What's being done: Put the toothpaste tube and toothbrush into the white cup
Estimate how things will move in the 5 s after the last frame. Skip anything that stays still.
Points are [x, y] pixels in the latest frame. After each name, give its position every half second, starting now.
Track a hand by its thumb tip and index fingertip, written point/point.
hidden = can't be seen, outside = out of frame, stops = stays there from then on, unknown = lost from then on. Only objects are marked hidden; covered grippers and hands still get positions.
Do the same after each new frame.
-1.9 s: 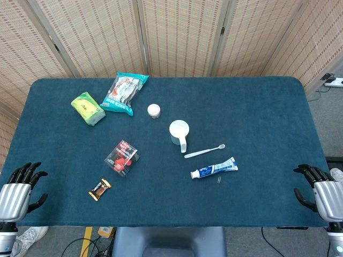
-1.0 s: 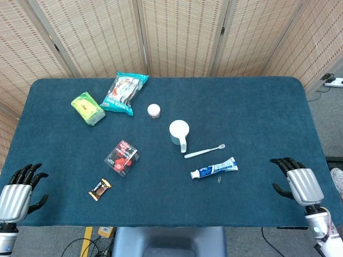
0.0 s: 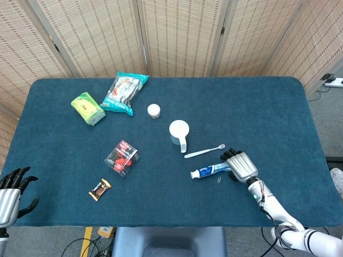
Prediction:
blue and white toothpaste tube: [215, 169] [214, 168] [229, 160] [233, 160] [244, 161] [243, 160] [224, 162] [208, 163] [190, 169] [186, 170] [189, 173]
right robot hand: [229, 173]/[221, 157] [227, 170]/[220, 157] [242, 163]/[237, 151] [247, 162]/[242, 150] [258, 162]/[252, 150] [253, 162]/[244, 148] [229, 165]/[212, 145] [209, 166]/[191, 145] [201, 174]/[182, 153] [189, 172]/[177, 160] [190, 179]/[180, 169]

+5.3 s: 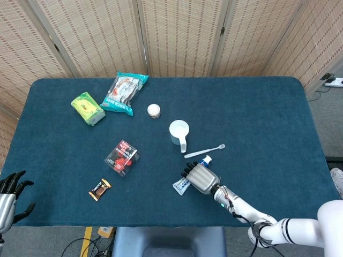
blue and white toothpaste tube: [191, 176] [191, 176] [189, 174] [184, 168] [178, 146] [172, 126] [172, 119] [174, 120] [176, 123] [177, 125] [178, 128]
right robot hand: [191, 183]/[182, 174] [186, 184]/[176, 176] [184, 183]/[174, 173] [180, 175]/[172, 163] [174, 152]/[169, 137] [168, 129]/[166, 115] [168, 120]/[168, 107] [172, 121]/[172, 108] [175, 124]/[175, 110] [178, 126]/[177, 111] [188, 122]/[184, 100]

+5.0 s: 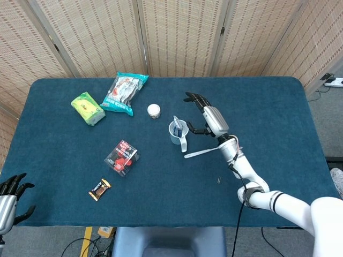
white toothbrush: [204, 152] [204, 152] [204, 152] [204, 152] [205, 152] [209, 157] [223, 154] [226, 153] [225, 154] [218, 158] [218, 159]
right robot hand: [188, 122]/[184, 100] [213, 134]/[206, 125] [218, 150]/[211, 143] [208, 156]/[199, 144] [204, 160]/[194, 150] [210, 170]/[199, 160] [228, 167]/[217, 155] [230, 161]/[221, 149] [225, 158]/[217, 146] [213, 166]/[203, 155] [215, 164]/[206, 154]

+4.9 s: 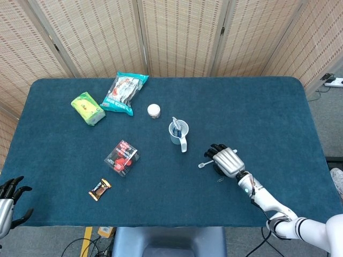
white toothbrush: [218, 159] [218, 159] [218, 159] [218, 159] [218, 159] [214, 152] [208, 141] [194, 124] [185, 116] [181, 117] [182, 122]
right robot hand: [214, 164]/[205, 155] [219, 160]/[212, 150] [218, 162]/[211, 152] [217, 162]/[210, 153] [217, 162]/[210, 153] [213, 155]/[209, 147] [208, 144]/[206, 137] [195, 127]/[195, 120] [185, 119]/[186, 111] [181, 118]/[182, 111] [189, 122]/[189, 110]

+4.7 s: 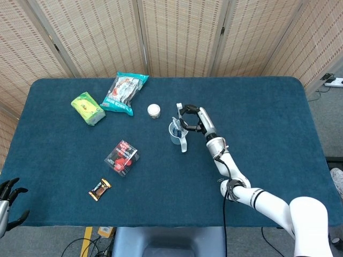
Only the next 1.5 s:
white toothbrush: [180, 118] [183, 124] [185, 129] [185, 129]
left robot hand: [28, 210]/[28, 190] [32, 207]/[31, 187] [37, 203]/[35, 183] [43, 198]/[42, 177]
right robot hand: [181, 119]/[181, 112] [195, 123]/[194, 108] [217, 132]/[215, 109] [260, 152]/[259, 126]

